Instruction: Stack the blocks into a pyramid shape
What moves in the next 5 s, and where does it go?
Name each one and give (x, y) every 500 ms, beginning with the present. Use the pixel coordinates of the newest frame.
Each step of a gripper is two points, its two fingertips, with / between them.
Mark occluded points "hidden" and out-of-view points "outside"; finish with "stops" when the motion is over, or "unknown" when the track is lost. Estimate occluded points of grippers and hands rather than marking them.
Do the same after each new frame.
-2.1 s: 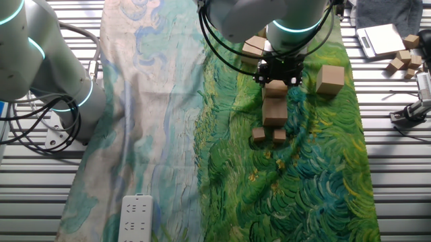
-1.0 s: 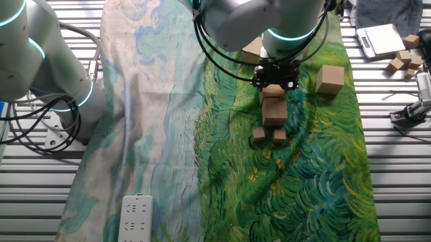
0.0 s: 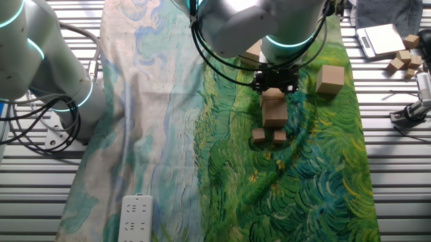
large wooden cube: (253, 52) (253, 52) (253, 52) (253, 52) (253, 52) (253, 52) (253, 52) (252, 51) (251, 51) (256, 54) (260, 58)
gripper: (261, 93)/(282, 94) (262, 92)/(282, 94) (260, 90)/(285, 93) (256, 73)/(289, 79) (257, 55)/(284, 62) (248, 48)/(273, 56) (242, 43)/(266, 52) (241, 40)/(264, 48) (245, 44)/(261, 50) (247, 47)/(263, 53) (251, 50)/(269, 55)

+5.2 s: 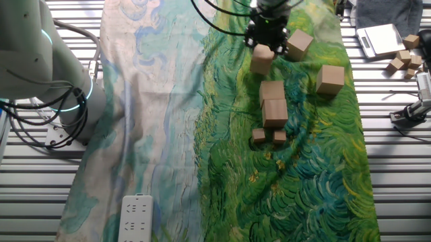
large wooden cube: (262, 59) (270, 67) (271, 69) (272, 71) (273, 73) (273, 74) stops
gripper: (257, 55)/(275, 60) (262, 62)/(281, 66) (263, 66)/(281, 68) (263, 67)/(282, 68) (263, 70)/(282, 70) (263, 72)/(282, 71) (262, 73)/(281, 73) (261, 73)/(280, 73) (261, 74)/(280, 73) (261, 74)/(280, 73) (258, 68)/(282, 69)

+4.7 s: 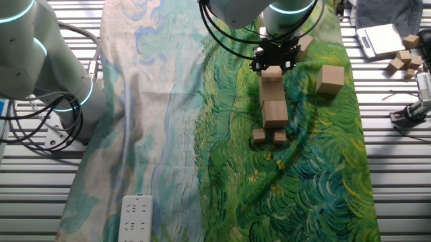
gripper: (261, 74)/(280, 73) (258, 68)/(282, 68) (254, 52)/(280, 57) (254, 39)/(279, 52) (257, 20)/(281, 40) (258, 15)/(278, 37) (258, 15)/(278, 37) (258, 15)/(279, 37) (258, 11)/(277, 34) (259, 5)/(274, 29) (264, 7)/(279, 31)

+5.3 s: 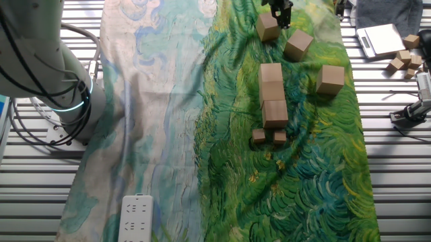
large wooden cube: (268, 26) (268, 26) (268, 26) (266, 26) (261, 25) (258, 30) (255, 45) (256, 56) stops
gripper: (264, 6)/(278, 30) (265, 11)/(278, 33) (264, 15)/(277, 35) (264, 15)/(274, 28) (259, 15)/(271, 27) (249, 21)/(265, 32) (244, 39)/(264, 45) (248, 54)/(268, 57) stops

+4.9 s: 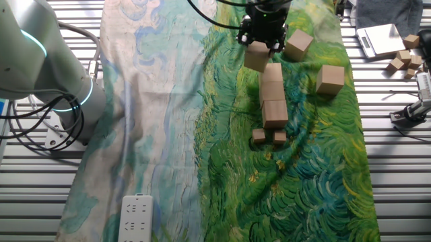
large wooden cube: (257, 56) (258, 58) (264, 73) (272, 87) (275, 91) (276, 95) stops
gripper: (249, 51)/(269, 55) (249, 54)/(269, 58) (253, 69)/(274, 71) (262, 85)/(283, 83) (264, 90)/(285, 86) (265, 94)/(285, 90) stops

